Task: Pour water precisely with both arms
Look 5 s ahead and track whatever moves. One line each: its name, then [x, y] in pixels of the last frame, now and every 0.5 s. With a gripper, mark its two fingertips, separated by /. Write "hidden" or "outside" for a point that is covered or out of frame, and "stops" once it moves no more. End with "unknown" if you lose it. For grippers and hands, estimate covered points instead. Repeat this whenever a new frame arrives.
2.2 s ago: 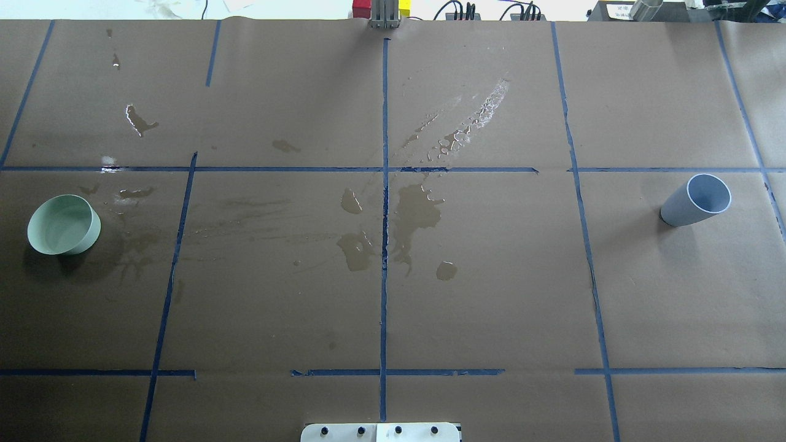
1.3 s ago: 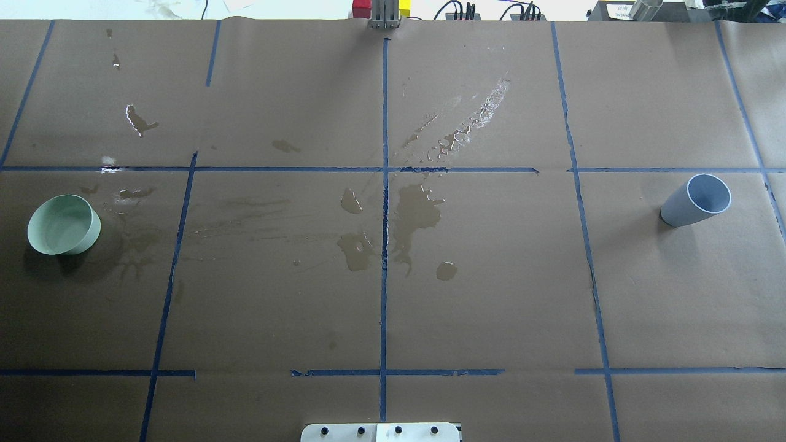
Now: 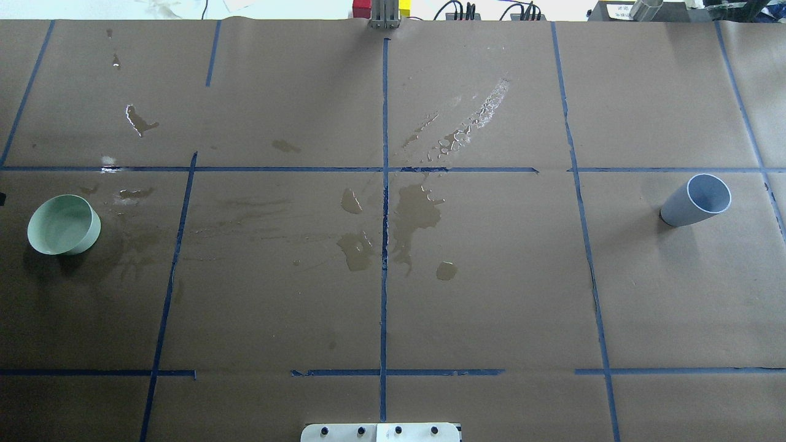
mint green bowl: [64, 225] [65, 225] [67, 226] [93, 211] [131, 188] [240, 185] [289, 199] [352, 217] [385, 228] [386, 233] [386, 235]
robot's left gripper: outside [5, 225]/[48, 221] [33, 235]/[52, 233] [54, 229]/[55, 229] [106, 198]/[107, 198] [213, 197]/[214, 197] [307, 223]/[308, 222] [343, 234]/[344, 234] [359, 239]/[360, 239] [358, 245]/[360, 244] [349, 245]/[365, 240]

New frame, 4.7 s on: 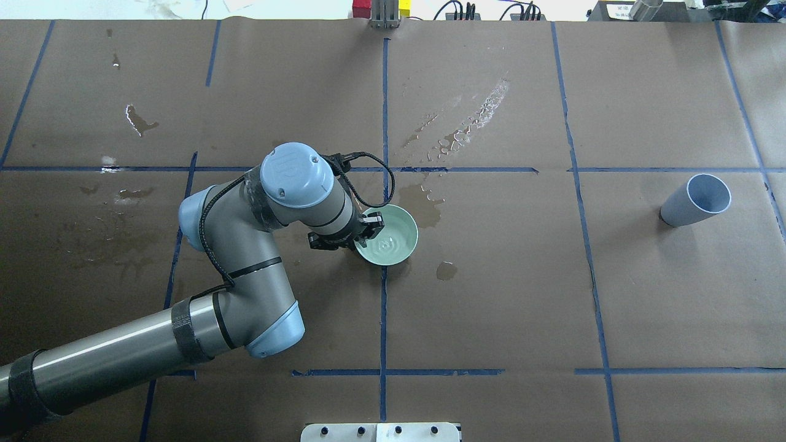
robot's left gripper: [356, 246]/[361, 244] [337, 239]/[369, 231] [288, 223]/[333, 213] [261, 219]/[309, 212] [259, 218]/[307, 212] stops
robot's right gripper: outside outside outside outside [742, 181]/outside [681, 219]/[729, 215] [671, 237]/[719, 232] [672, 233]/[718, 230] [663, 220]/[709, 218] [666, 216]/[712, 214] [668, 210]/[715, 209]

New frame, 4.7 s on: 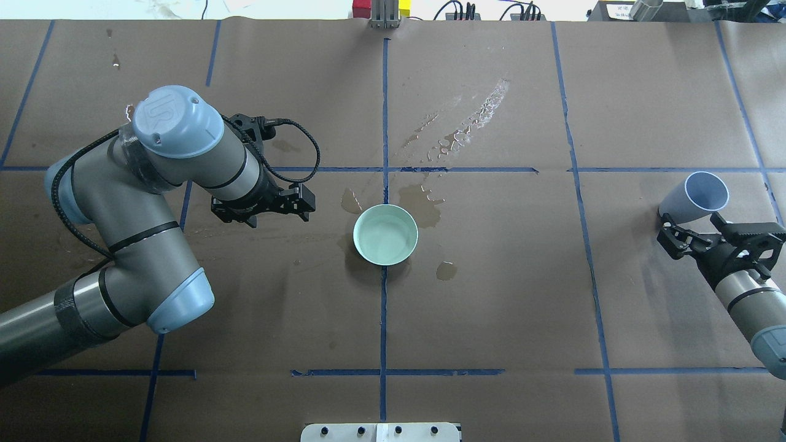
tall blue cup: [693, 199] [695, 198] [697, 198] [699, 197] [699, 197] [699, 196] [694, 184] [689, 172] [659, 160] [610, 161] [526, 171]
robot's right gripper: [668, 215]/[715, 213] [668, 207]/[715, 206] [674, 204]/[721, 204] [666, 198]/[713, 198] [668, 197]/[715, 196] [673, 193]/[715, 192] [670, 179]/[710, 178] [655, 167]/[697, 162] [626, 164]/[669, 152] [554, 173]/[594, 155] [462, 192]/[500, 172]

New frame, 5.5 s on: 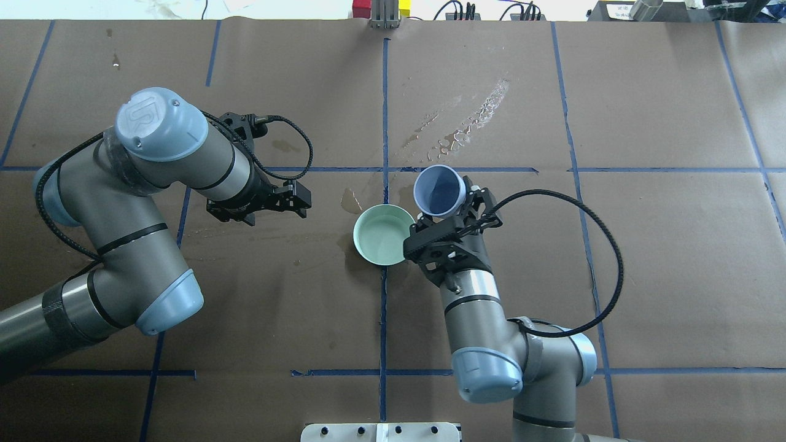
robot's right gripper: [423, 204]/[458, 183] [428, 208]/[457, 185] [434, 206]/[456, 181] [437, 204]/[452, 177] [441, 202]/[450, 175] stops

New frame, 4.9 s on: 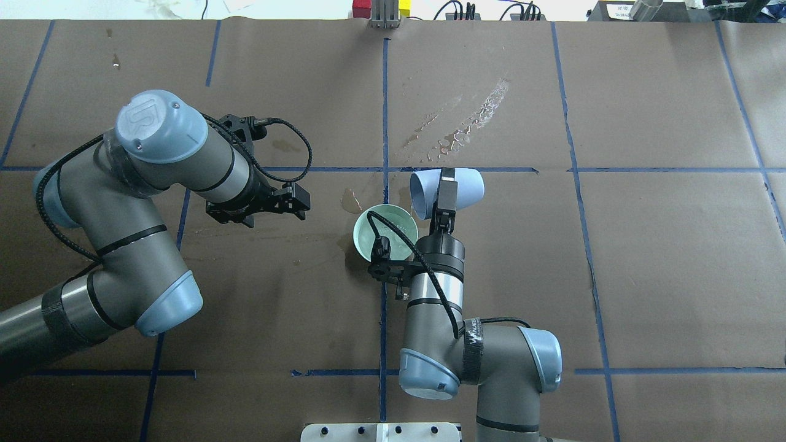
tall blue cup: [447, 192] [443, 193] [435, 189] [419, 188] [414, 182] [496, 170] [575, 179] [642, 190] [682, 199] [693, 204] [690, 206]
robot's right gripper: [444, 200]/[448, 173] [442, 200]/[446, 173] [433, 197]/[440, 169] [414, 199]/[439, 173] [407, 190]/[447, 175] [469, 180]/[511, 176] [571, 185]/[613, 183] [639, 198]/[678, 195] [667, 200]/[707, 197] [671, 201]/[711, 198] [666, 202]/[713, 199]

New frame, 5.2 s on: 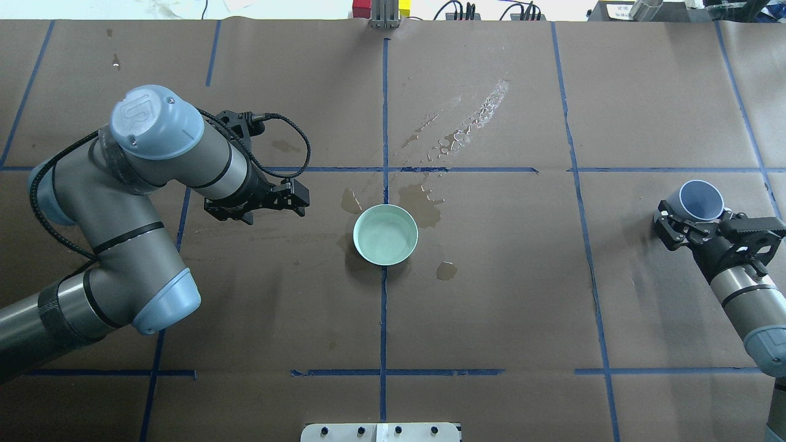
robot's right gripper: [665, 202]/[712, 199] [664, 203]/[711, 200] [660, 221]/[705, 217] [657, 240]/[702, 235] [670, 248]/[715, 242] [707, 256]/[750, 249] [740, 265]/[782, 253] [779, 258]/outside outside outside outside

